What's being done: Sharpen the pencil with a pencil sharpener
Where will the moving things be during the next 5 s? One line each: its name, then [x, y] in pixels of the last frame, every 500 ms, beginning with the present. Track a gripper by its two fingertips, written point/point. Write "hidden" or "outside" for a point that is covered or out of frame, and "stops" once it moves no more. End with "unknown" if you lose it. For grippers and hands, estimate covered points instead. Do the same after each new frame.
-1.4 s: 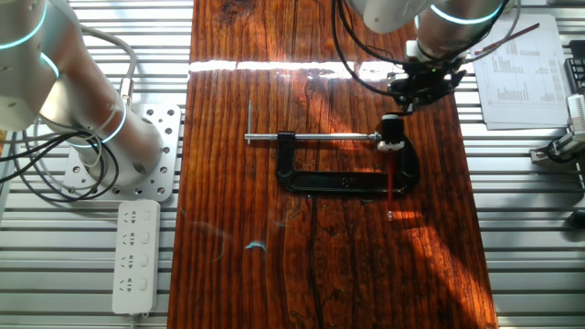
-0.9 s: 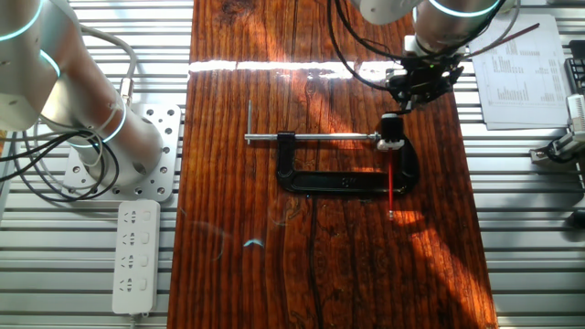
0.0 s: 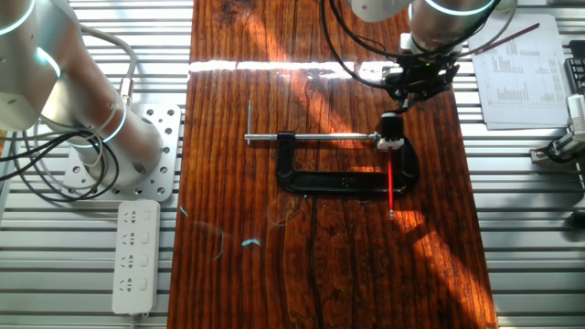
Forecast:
gripper: [401, 106]/[405, 107] [394, 104]/[398, 105] [384, 102]/[388, 102] [382, 102]/[386, 103] [381, 102]/[385, 103] [375, 107]/[379, 108] [374, 109]/[378, 109] [374, 110]/[378, 110] stops

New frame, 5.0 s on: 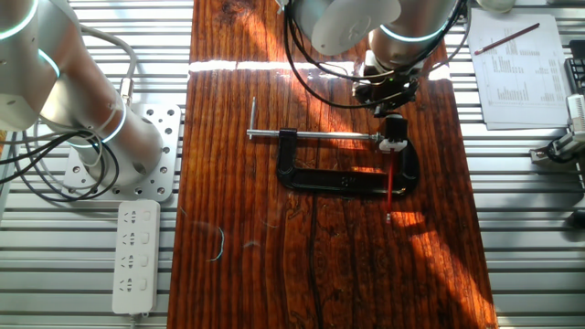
gripper: [375, 114]/[379, 114] [374, 111]/[383, 111] [378, 104]/[388, 105] [393, 102]/[393, 102] [413, 99]/[413, 99] [428, 104]/[428, 104] [439, 121]/[439, 121] [444, 136]/[444, 136] [448, 145]/[448, 145] stops

